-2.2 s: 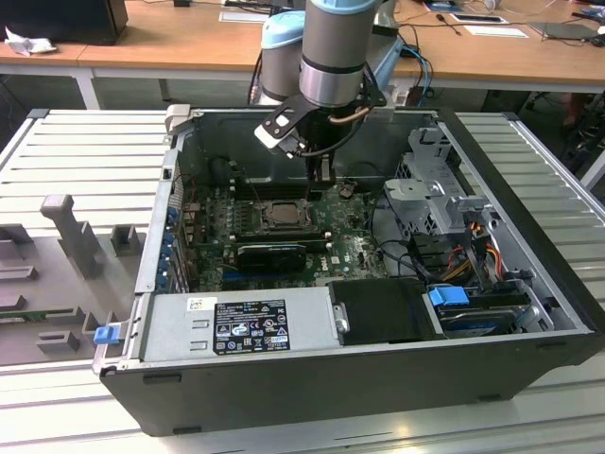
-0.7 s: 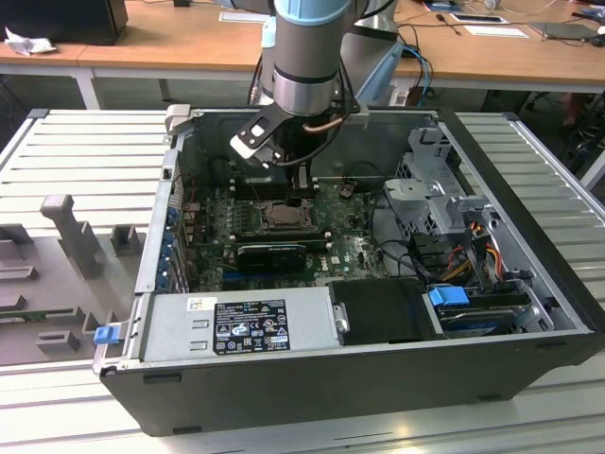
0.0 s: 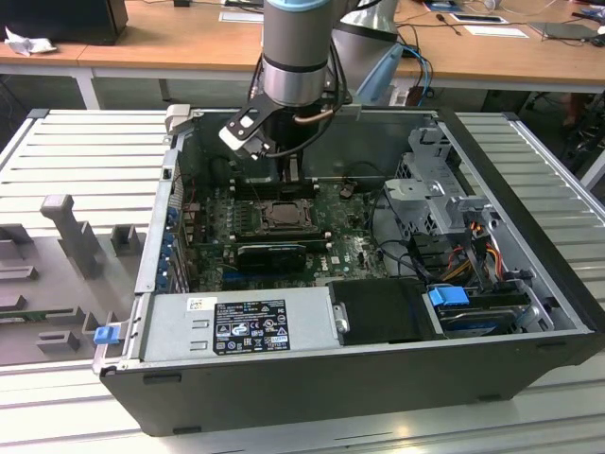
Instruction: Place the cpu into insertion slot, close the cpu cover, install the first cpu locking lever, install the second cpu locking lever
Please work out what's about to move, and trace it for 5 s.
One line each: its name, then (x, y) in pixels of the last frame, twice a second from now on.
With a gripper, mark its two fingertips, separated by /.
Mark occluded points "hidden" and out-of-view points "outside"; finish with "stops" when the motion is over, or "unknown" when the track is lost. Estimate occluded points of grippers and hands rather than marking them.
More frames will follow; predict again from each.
gripper: (286, 200)/(286, 200) (286, 189)/(286, 189) stops

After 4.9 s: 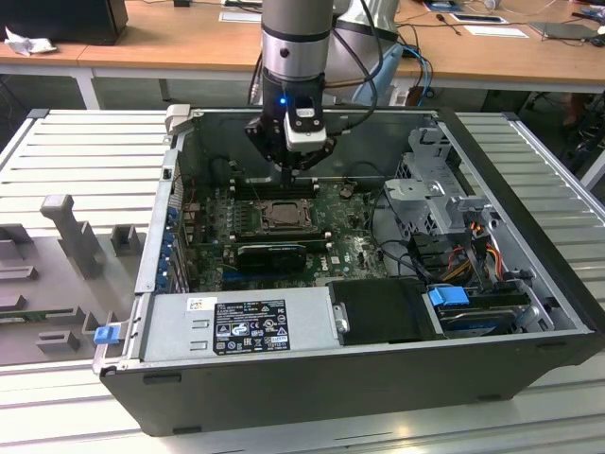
gripper: (288, 186)/(288, 186) (288, 187)/(288, 187) (288, 187)/(287, 187) (288, 187)/(287, 187) (288, 187)/(287, 187) (284, 187)/(283, 187) (282, 187)/(282, 187) (282, 187)/(282, 187) (281, 187)/(280, 187) (278, 187)/(278, 187) (274, 187)/(274, 187)

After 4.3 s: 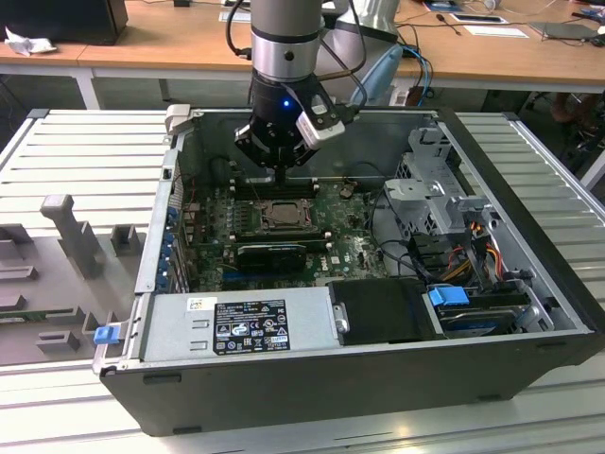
first metal CPU locking lever: (252, 188) (252, 188) (252, 188) (252, 188) (252, 188) (252, 188) (252, 188) (256, 187) (263, 187) (277, 191) (280, 192)
gripper: (279, 187)/(279, 187) (276, 187)/(276, 187) (261, 187)/(261, 187) (246, 187)/(245, 187) (239, 183)/(239, 183) (238, 180)/(238, 180) (238, 178)/(238, 178) (245, 177)/(245, 177) (256, 178)/(255, 178) (268, 178)/(267, 178) (273, 177)/(272, 177)

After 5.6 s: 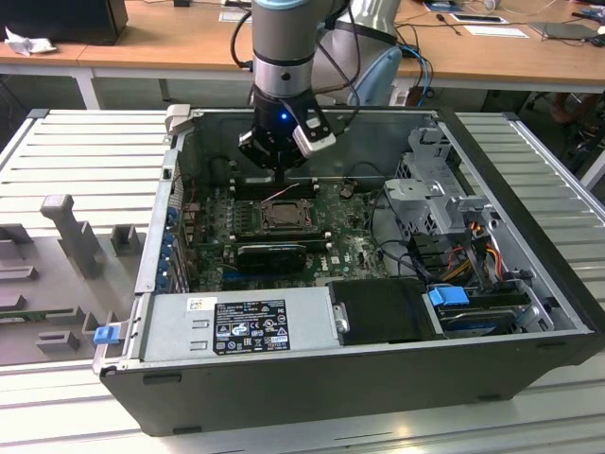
gripper: (280, 186)/(280, 186) (283, 188)/(283, 188) (286, 189)/(285, 189) (289, 190)/(288, 190) (291, 192)/(291, 192) (292, 194)/(291, 194) (293, 195)/(292, 195) (293, 196)/(293, 196) stops

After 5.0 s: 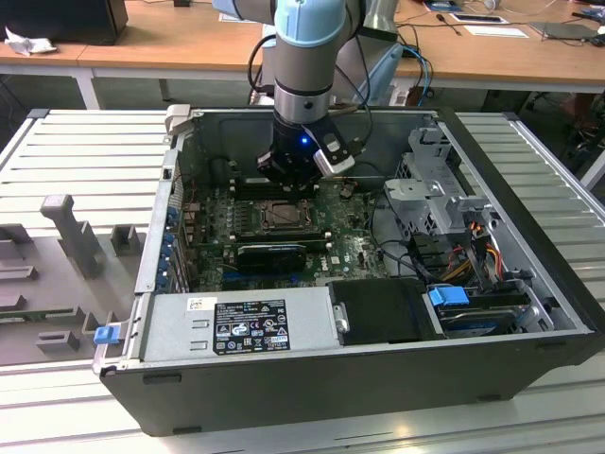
gripper: (293, 201)/(293, 201) (294, 193)/(294, 193) (294, 194)/(294, 194) (294, 195)/(294, 195) (294, 195)/(294, 195) (295, 198)/(294, 198) (295, 195)/(295, 195) (296, 195)/(296, 195) (298, 206)/(298, 207) (298, 209)/(298, 209) (299, 214)/(299, 214)

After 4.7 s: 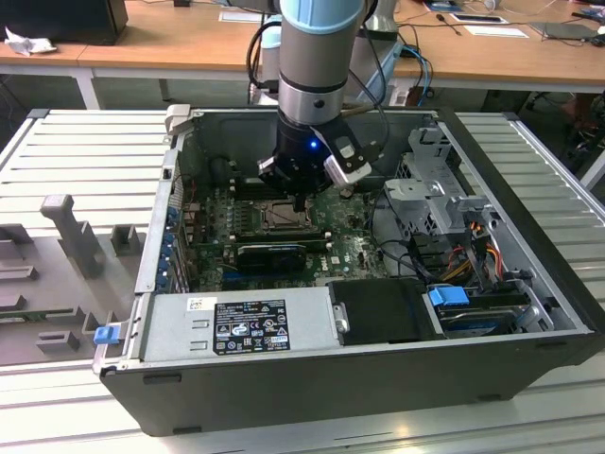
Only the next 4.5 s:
gripper: (299, 210)/(298, 210) (299, 214)/(299, 214) (298, 218)/(297, 218) (290, 220)/(290, 220) (272, 223)/(272, 223) (268, 228)/(267, 228) (263, 227)/(263, 227) stops

